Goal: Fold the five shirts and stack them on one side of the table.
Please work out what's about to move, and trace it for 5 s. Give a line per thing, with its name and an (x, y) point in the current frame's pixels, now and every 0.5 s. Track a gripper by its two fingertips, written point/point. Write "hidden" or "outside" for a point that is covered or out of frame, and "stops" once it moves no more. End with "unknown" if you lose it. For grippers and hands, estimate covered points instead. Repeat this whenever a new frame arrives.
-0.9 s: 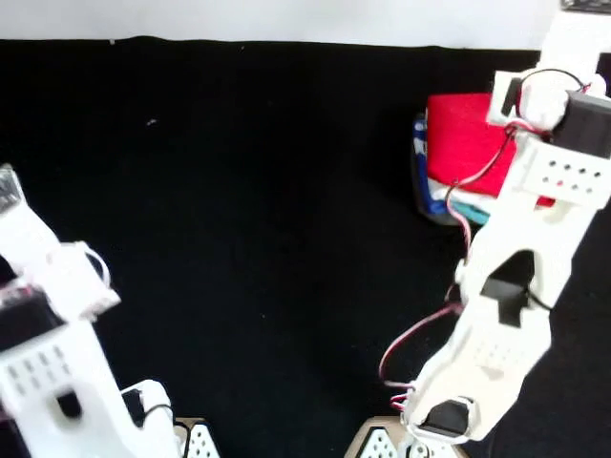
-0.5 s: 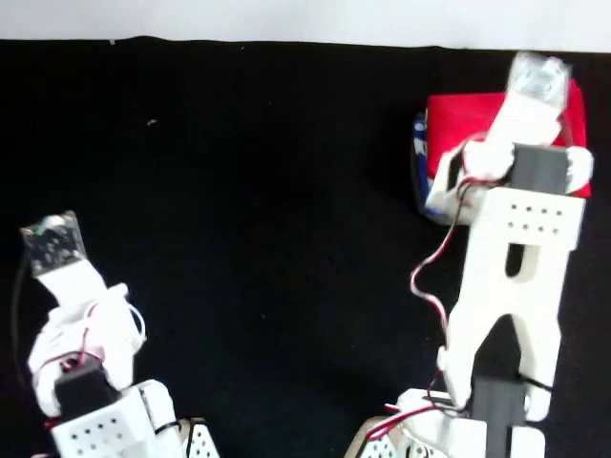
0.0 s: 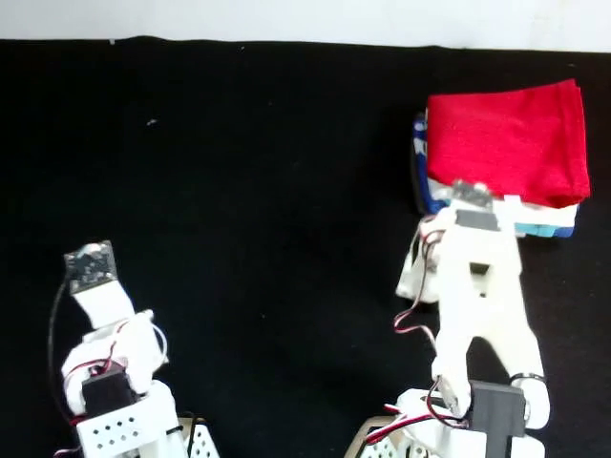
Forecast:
left gripper: (127, 329)/(133, 327) (136, 335)/(142, 333) (150, 334)/(156, 333) (164, 334)/(170, 334) stops
right gripper: (440, 281)/(447, 283) (424, 317)/(430, 318) (425, 324)/(431, 325) (427, 331)/(432, 333) stops

